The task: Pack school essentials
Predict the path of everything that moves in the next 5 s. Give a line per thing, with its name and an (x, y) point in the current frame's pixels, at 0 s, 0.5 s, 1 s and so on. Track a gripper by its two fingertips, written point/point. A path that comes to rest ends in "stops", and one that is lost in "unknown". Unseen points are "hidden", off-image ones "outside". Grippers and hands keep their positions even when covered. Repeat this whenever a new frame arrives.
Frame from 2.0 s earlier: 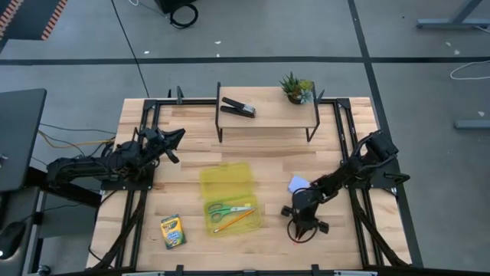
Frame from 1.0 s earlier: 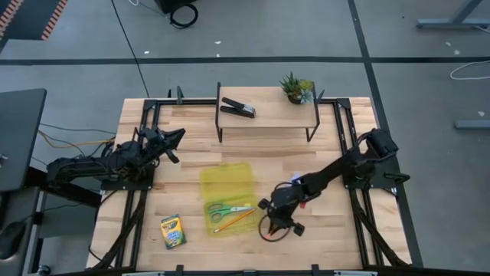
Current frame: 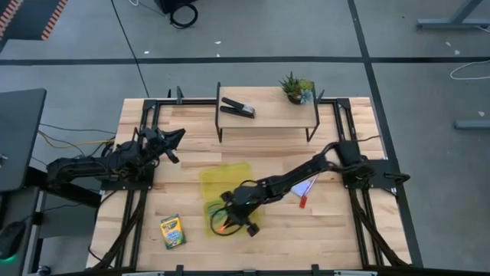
robot's right gripper: (226, 228)/(225, 226) (216, 232)/(214, 229) (219, 228)/(217, 224) (232, 222)/(230, 219) (256, 209)/(255, 208) (293, 196)/(292, 193) (297, 198)/(293, 191) (306, 199)/(300, 193) (305, 201)/(299, 196) (305, 202)/(299, 197) (305, 202)/(301, 199)

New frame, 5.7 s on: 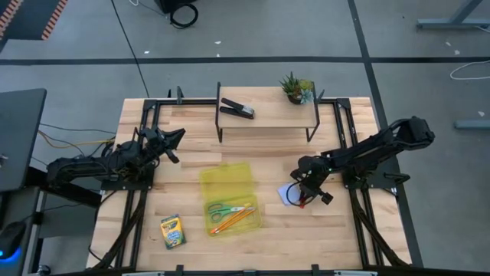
robot's right gripper: (300, 201)/(299, 200) (285, 196)/(284, 195) (265, 197)/(264, 197) (223, 215)/(222, 214) (214, 229)/(213, 227) (220, 227)/(219, 223) (227, 219)/(225, 213) (264, 206)/(262, 200) (292, 196)/(290, 191) (305, 210)/(300, 201) (304, 211)/(297, 202)

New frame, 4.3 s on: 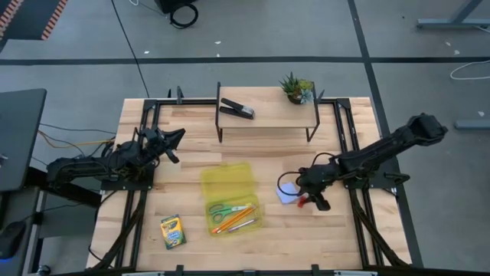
small red eraser: (302, 202) (302, 202) (302, 202) (297, 202) (292, 202) (283, 205) (273, 208) (271, 209) (266, 211) stops
robot's right gripper: (302, 204)/(298, 197) (303, 211)/(296, 201) (304, 211)/(297, 203) (300, 206)/(298, 203) (291, 207)/(289, 205) (265, 208)/(263, 205) (265, 213)/(263, 209) (274, 213)/(270, 206) (269, 214)/(265, 207) (264, 219)/(260, 212) (262, 219)/(259, 213)

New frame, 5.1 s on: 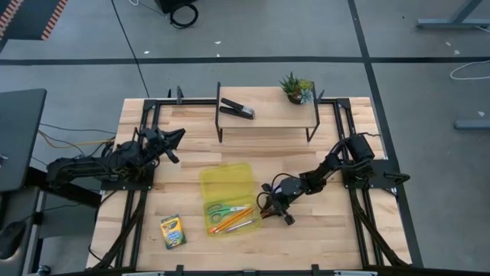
small red eraser: (266, 214) (266, 215) (258, 216) (251, 217) (244, 218) stops
robot's right gripper: (263, 219)/(260, 215) (263, 219)/(262, 218) (266, 205)/(265, 204) (242, 217)/(241, 215) (241, 223)/(240, 221) (244, 223)/(242, 221) (247, 220)/(245, 216) (268, 202)/(266, 198) (279, 195)/(278, 192) (278, 193)/(276, 185) (278, 193)/(277, 185)

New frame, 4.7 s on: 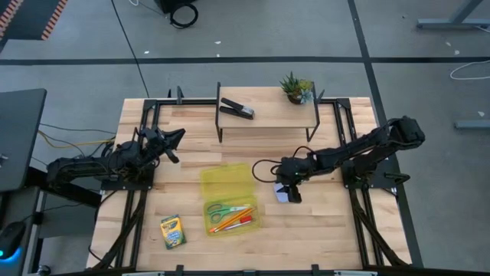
robot's right gripper: (277, 192)/(276, 184) (279, 193)/(278, 185) (282, 198)/(279, 186) (288, 199)/(283, 184) (289, 198)/(284, 185) (286, 194)/(284, 188) (285, 191)/(285, 191) (280, 202)/(280, 201) (282, 204)/(278, 195) stops

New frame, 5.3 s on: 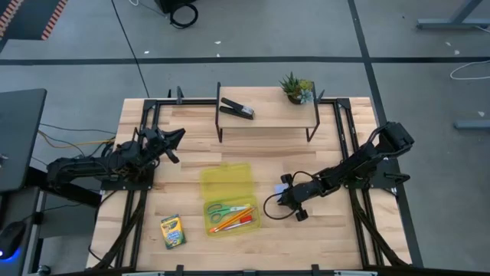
lavender sticky note pad: (286, 192) (286, 192) (284, 189) (278, 192) (265, 197) (244, 205) (223, 215) stops
robot's right gripper: (278, 203)/(277, 201) (279, 203)/(279, 203) (280, 200)/(280, 200) (274, 202)/(274, 202) (268, 202)/(268, 202) (241, 218)/(241, 218) (224, 226)/(224, 226) (220, 218)/(220, 217) (223, 221)/(219, 217) (226, 207)/(223, 202) (238, 195)/(233, 187)

